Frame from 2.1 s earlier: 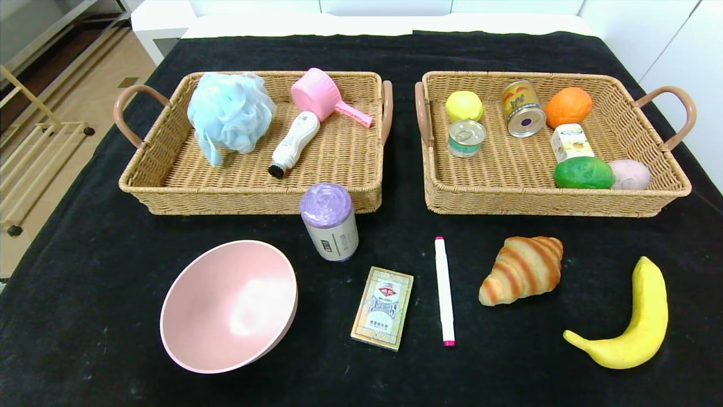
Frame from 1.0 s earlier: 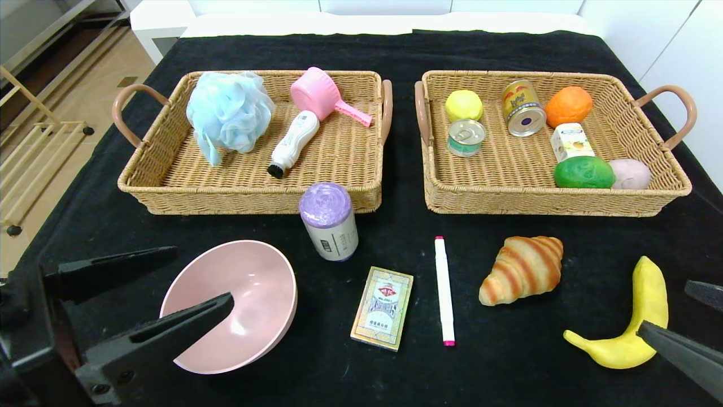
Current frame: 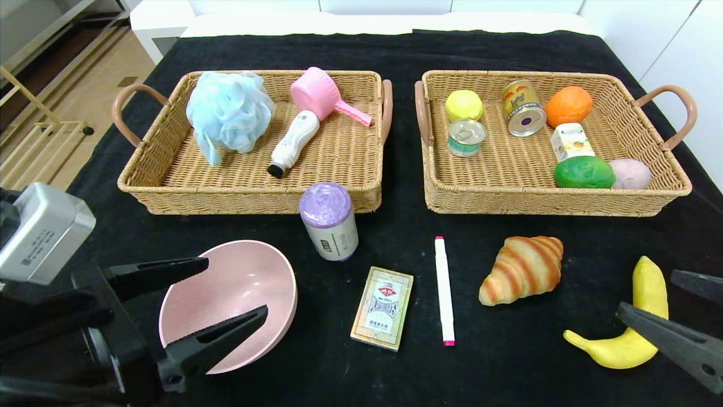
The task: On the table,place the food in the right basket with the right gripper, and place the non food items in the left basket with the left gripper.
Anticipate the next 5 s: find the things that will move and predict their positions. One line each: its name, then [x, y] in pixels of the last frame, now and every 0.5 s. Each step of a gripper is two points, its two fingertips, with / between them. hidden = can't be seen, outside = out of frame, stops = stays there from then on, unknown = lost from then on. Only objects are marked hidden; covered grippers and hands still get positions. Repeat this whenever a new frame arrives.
yellow banana: [633, 328] [633, 328] [633, 328] [633, 328] [633, 328] [630, 327] [628, 326] [625, 326] [625, 327] [628, 317] [635, 266]
robot's left gripper: [207, 265]/[260, 315] [199, 253]/[257, 298] [195, 251]/[253, 296] [192, 246]/[250, 291] [190, 248]/[248, 297] [191, 252]/[248, 303] stops
robot's right gripper: [624, 311]/[675, 279] [665, 302]/outside [649, 289]/outside [624, 278]/[696, 316] [622, 295]/[691, 337] [613, 304]/[682, 346] [612, 310]/[656, 337] [620, 320]/[644, 335] [619, 323]/[643, 338] [624, 314]/[647, 329] [631, 272]/[653, 287]

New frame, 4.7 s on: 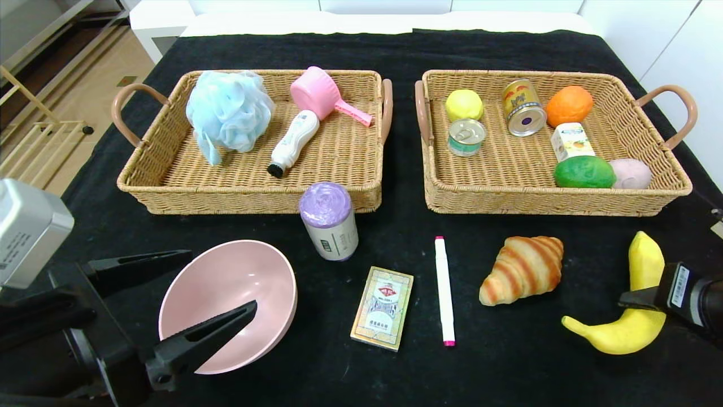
yellow banana: [630, 309] [637, 245] [615, 200] [592, 156] [576, 124] [566, 121] [554, 153] [550, 164] stops
robot's right gripper: [628, 303]/[651, 318] [630, 245]/[652, 260] [614, 181]/[634, 196] [588, 151]/[607, 165] [569, 125]/[585, 138] [559, 120]/[574, 134] [553, 118]/[579, 140] [550, 127]/[589, 155] [559, 170]/[620, 195] [543, 210]/[611, 241] [522, 226]/[587, 260]

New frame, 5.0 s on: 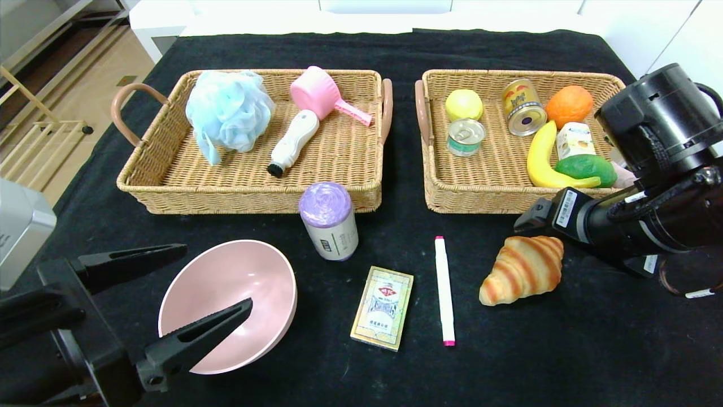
croissant: [523, 270] [523, 270] [523, 270] [523, 270] [523, 270] [522, 273] [522, 275] [523, 275] [544, 274] [576, 255] [578, 208]
robot's right gripper: [522, 226]/[587, 260] [513, 236]/[575, 270] [510, 241]/[572, 275] [507, 243]/[568, 276] [504, 246]/[565, 278] [512, 254]/[551, 274] [516, 258]/[545, 273] [516, 258]/[545, 273] [532, 251]/[563, 266] [561, 243]/[596, 249] [570, 191]/[606, 193]

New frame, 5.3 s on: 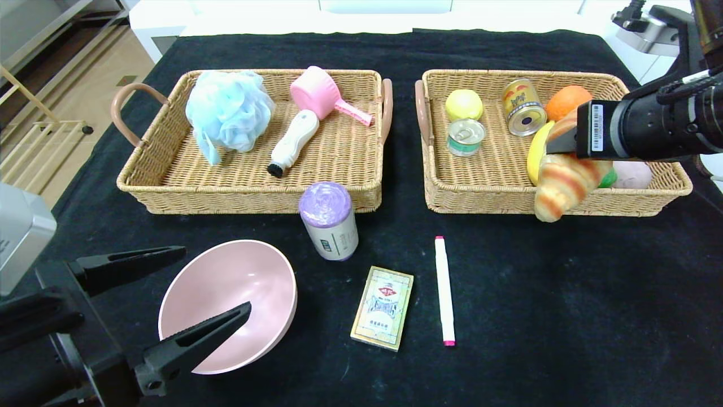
croissant: [569, 168] [549, 133] [542, 132] [535, 132] [533, 139] [527, 141] [522, 165] stops
robot's right gripper: [556, 151]/[589, 152] [540, 114]/[572, 118] [532, 105]/[561, 111] [527, 112]/[557, 117] [518, 114]/[566, 122] [514, 114]/[571, 124] [515, 116]/[576, 126] [519, 128]/[584, 136] [517, 151]/[589, 154] [498, 197]/[567, 182] [466, 297]/[513, 241]

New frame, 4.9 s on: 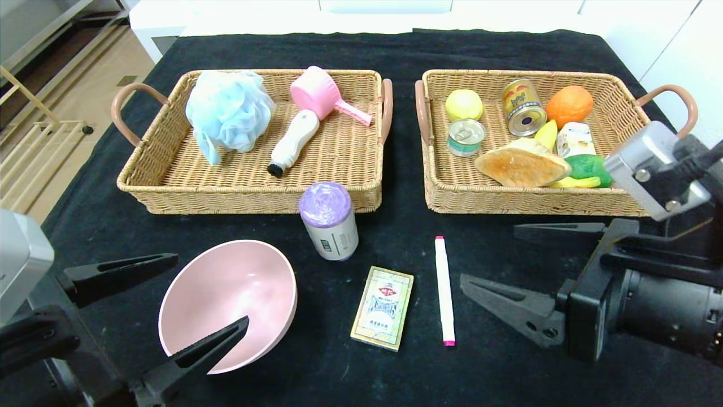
robot's left gripper: [177, 260]/[241, 324] [183, 263]/[246, 327] [185, 263]/[250, 321] [183, 254]/[249, 313] [180, 241]/[249, 288] [219, 258]/[281, 304] [239, 282]/[296, 333] [246, 299]/[299, 350] [254, 313]/[286, 343] [266, 327]/[271, 332] [266, 331]/[271, 336]
robot's right gripper: [470, 273]/[525, 227] [468, 323]/[505, 259] [479, 351]/[510, 281] [488, 344]/[520, 281] [499, 332]/[533, 272] [519, 330]/[549, 263] [520, 326]/[551, 262] [519, 324]/[551, 261] [516, 328]/[548, 265] stops

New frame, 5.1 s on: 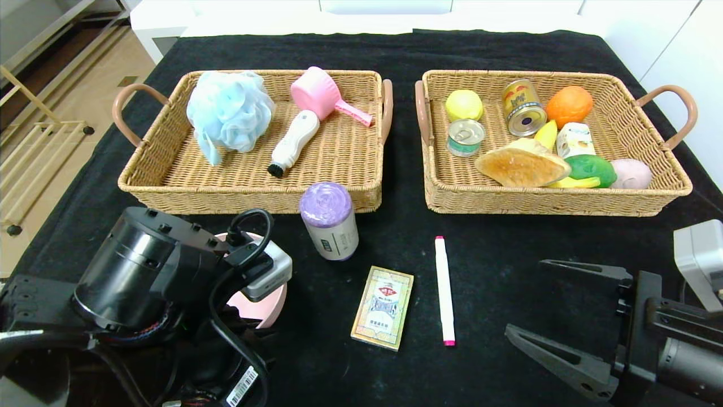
pink bowl: [221, 295] [201, 284] [151, 243] [160, 159] [201, 118] [241, 109] [275, 113] [287, 117] [311, 129] [322, 131] [322, 131]
robot's left gripper: [266, 331]/[271, 336] [255, 317]/[259, 321] [209, 269]/[215, 272] [212, 178]/[218, 181] [254, 122]/[260, 125] [287, 113]/[292, 115] [302, 112]/[307, 114] [292, 113]/[322, 123] [277, 102]/[327, 118] [272, 119]/[334, 140] [274, 160]/[342, 181]

